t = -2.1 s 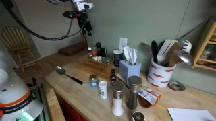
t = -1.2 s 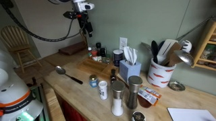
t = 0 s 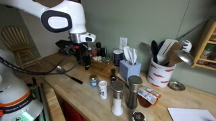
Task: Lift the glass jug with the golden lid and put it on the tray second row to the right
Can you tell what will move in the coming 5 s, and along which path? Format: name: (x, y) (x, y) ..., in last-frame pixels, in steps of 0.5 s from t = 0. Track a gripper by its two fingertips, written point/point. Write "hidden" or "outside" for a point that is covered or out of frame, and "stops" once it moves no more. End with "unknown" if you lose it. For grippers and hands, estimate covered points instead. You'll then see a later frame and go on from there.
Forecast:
small glass jar with gold lid: (94, 81) (94, 81) (94, 81) (94, 81) (94, 81) (94, 81) (94, 81) (94, 81) (95, 80) (95, 80) (95, 76)
gripper: (87, 69)/(80, 64) (88, 70)/(79, 65) (93, 73)/(81, 71) (94, 72)/(82, 71) (94, 73)/(82, 72) (98, 76)/(84, 77) (98, 77)/(85, 78) (100, 78)/(88, 79) (102, 79)/(89, 81) (100, 80)/(91, 81) (99, 79)/(91, 78)

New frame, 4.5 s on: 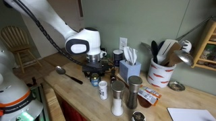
small glass jar with gold lid: (95, 80) (95, 76) (94, 72) (94, 66) (96, 61) (99, 61) (103, 62) (104, 63) (104, 63) (104, 64) (104, 65)
gripper: (100, 80)/(91, 81) (99, 78)/(91, 78) (98, 74)/(92, 71) (96, 67)/(91, 64) (98, 62)/(94, 59) (102, 62)/(97, 59) (105, 63)/(101, 60) (106, 63)/(102, 61) (106, 63)/(102, 61) (105, 65)/(101, 63) (105, 67)/(100, 64)

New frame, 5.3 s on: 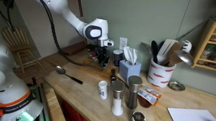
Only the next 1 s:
gripper: (104, 67)/(100, 64) (99, 64)/(92, 60) (87, 65)/(79, 61)

